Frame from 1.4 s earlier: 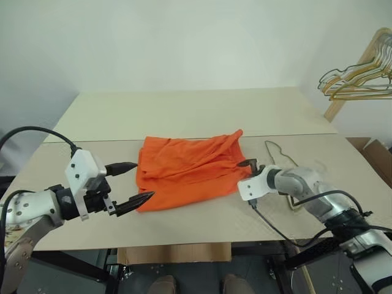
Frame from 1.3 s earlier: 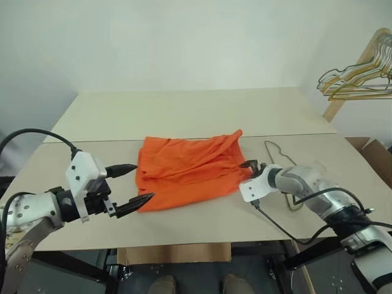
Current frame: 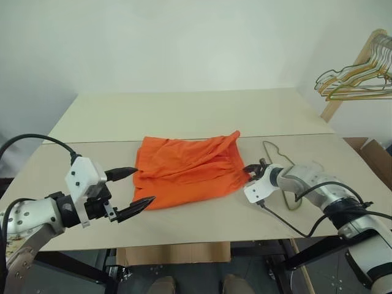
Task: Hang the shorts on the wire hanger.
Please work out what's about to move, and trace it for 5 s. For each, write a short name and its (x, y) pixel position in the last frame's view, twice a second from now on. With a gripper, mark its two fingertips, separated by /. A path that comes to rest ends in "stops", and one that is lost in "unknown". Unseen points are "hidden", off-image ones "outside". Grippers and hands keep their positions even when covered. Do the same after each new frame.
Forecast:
orange shorts: (187, 171) (185, 171) (184, 172) (187, 173) (182, 184) (174, 197) (170, 130) (170, 71) (169, 157) (171, 174) (173, 190)
green wire hanger: (286, 172) (284, 171) (284, 171) (281, 170) (280, 170) (278, 170) (274, 167) (266, 162) (259, 160) (268, 163) (276, 165)
left gripper: (138, 170)/(156, 197) (140, 170)/(157, 197) (131, 184)/(144, 209) (141, 185)/(141, 206) (133, 200)/(134, 211) (121, 215)/(121, 219) (112, 117)/(113, 120) (100, 56)/(101, 59) (121, 175)/(121, 177) (128, 208)/(127, 217) (135, 241)/(133, 257)
right gripper: (243, 169)/(247, 180) (241, 176)/(243, 180) (242, 178)/(244, 181) (243, 176)/(245, 179) (241, 186)/(243, 190) (238, 199)/(239, 203) (231, 121)/(231, 124) (233, 68)/(233, 71) (221, 173)/(222, 177) (229, 187)/(233, 195) (238, 202)/(243, 213)

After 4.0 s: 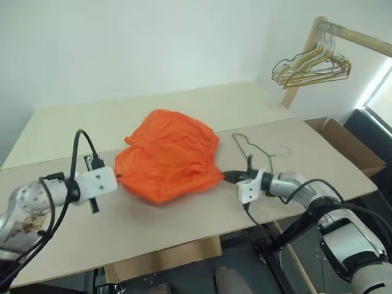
orange shorts: (169, 157) (171, 174) (173, 190) (172, 192) (168, 193) (163, 195) (163, 195) (162, 196) (158, 198) (147, 202) (140, 205)
green wire hanger: (259, 160) (268, 163) (276, 165) (278, 164) (274, 163) (264, 157) (244, 137) (224, 118) (205, 114) (199, 123) (196, 123)
left gripper: (121, 175)/(121, 177) (128, 208)/(127, 217) (135, 241)/(133, 257) (146, 187)/(150, 208) (157, 148)/(165, 166) (160, 148)/(166, 167) (153, 135)/(162, 156) (147, 122)/(159, 146) (145, 112)/(158, 137) (161, 133)/(166, 151) (166, 149)/(167, 158)
right gripper: (221, 173)/(222, 177) (229, 187)/(233, 195) (238, 202)/(243, 213) (266, 188)/(267, 196) (287, 178)/(285, 181) (282, 177)/(281, 180) (272, 151)/(272, 154) (262, 125)/(263, 128) (251, 112)/(252, 115) (246, 115)/(247, 117) (243, 117)/(243, 121)

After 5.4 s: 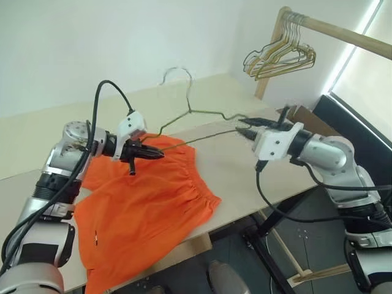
orange shorts: (140, 205) (143, 204) (147, 202) (148, 202) (150, 201) (153, 199) (156, 198) (161, 195) (158, 195) (158, 195) (152, 198)
green wire hanger: (191, 124) (186, 139) (192, 144) (193, 146) (220, 154) (256, 173) (253, 183) (248, 184) (233, 173) (226, 167) (219, 168)
left gripper: (164, 153)/(165, 156) (153, 159)/(154, 162) (157, 161)/(157, 164) (157, 160)/(157, 169) (158, 149)/(159, 173) (160, 148)/(161, 178) (161, 163)/(160, 193) (157, 165)/(157, 196) stops
right gripper: (238, 119)/(235, 129) (238, 133)/(234, 160) (230, 146)/(226, 163) (225, 161)/(223, 165) (245, 184)/(244, 187) (269, 216)/(269, 218) (263, 224)/(262, 227) (260, 225)/(259, 228) (240, 208)/(239, 210) (232, 198)/(231, 200) (226, 199)/(225, 202)

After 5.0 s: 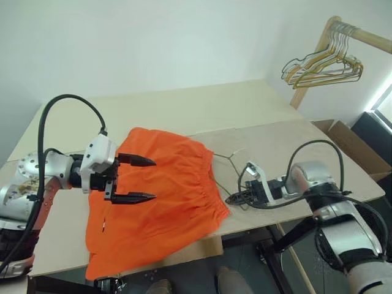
orange shorts: (152, 198) (149, 198) (151, 198) (153, 191) (146, 199) (137, 207) stops
green wire hanger: (219, 168) (212, 168) (210, 164) (205, 141) (189, 139) (178, 147) (175, 148) (172, 148) (170, 143) (171, 137) (172, 136)
left gripper: (157, 164)/(156, 196) (156, 164)/(156, 196) (156, 166)/(156, 198) (150, 147)/(150, 178) (146, 124)/(145, 155) (154, 137)/(148, 166) (148, 144)/(148, 163) (146, 156)/(148, 159) (144, 159)/(145, 162) (146, 158)/(147, 161) (146, 158)/(148, 160)
right gripper: (226, 199)/(225, 202) (221, 200)/(220, 203) (219, 194)/(218, 196) (221, 175)/(220, 177) (217, 168)/(215, 171) (213, 171)/(212, 173) (212, 171)/(210, 173) (219, 165)/(216, 169) (262, 142)/(248, 159) (226, 180)/(212, 191) (194, 198)/(191, 202)

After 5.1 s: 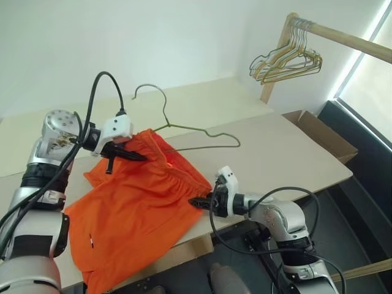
orange shorts: (135, 206) (153, 207) (171, 209) (172, 209) (169, 208) (168, 208) (166, 209) stops
green wire hanger: (172, 136) (166, 148) (163, 161) (165, 168) (166, 171) (168, 169) (168, 170) (162, 168) (167, 172) (170, 172) (172, 171)
left gripper: (146, 157)/(148, 160) (140, 168)/(141, 170) (135, 176)/(136, 178) (135, 179)/(136, 181) (136, 181)/(137, 183) (139, 179)/(140, 181) (137, 180)/(138, 183) (132, 180)/(133, 183) (134, 158)/(132, 175) (123, 165)/(121, 185) (118, 173)/(119, 179)
right gripper: (189, 200)/(188, 202) (211, 187)/(210, 190) (229, 179)/(229, 181) (231, 175)/(230, 178) (230, 162)/(224, 172) (219, 148)/(209, 166) (169, 156)/(161, 172) (160, 166)/(159, 169) (167, 169)/(166, 171) (169, 169)/(168, 172) (170, 168)/(169, 171)

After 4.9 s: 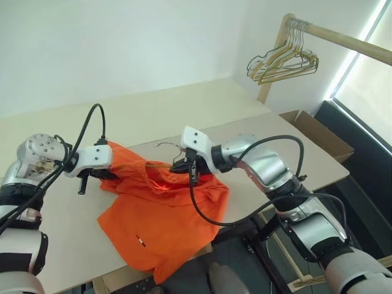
orange shorts: (164, 209) (164, 209) (164, 209) (164, 209) (165, 208) (166, 207) (166, 208) (167, 205) stops
green wire hanger: (171, 171) (172, 171) (174, 171) (176, 171) (177, 172) (179, 174) (177, 173) (177, 166) stops
left gripper: (118, 175)/(119, 178) (116, 170)/(119, 180) (114, 176)/(115, 179) (112, 174)/(112, 179) (112, 165)/(109, 180) (112, 155)/(107, 181) (142, 160)/(134, 185) (143, 169)/(142, 175) stops
right gripper: (170, 168)/(169, 171) (171, 168)/(170, 171) (172, 168)/(171, 171) (174, 168)/(173, 171) (176, 169)/(175, 172) (178, 171)/(177, 174) (176, 169)/(175, 172) (176, 163)/(174, 165) (187, 147)/(182, 162) (228, 142)/(221, 168) (216, 169)/(212, 187)

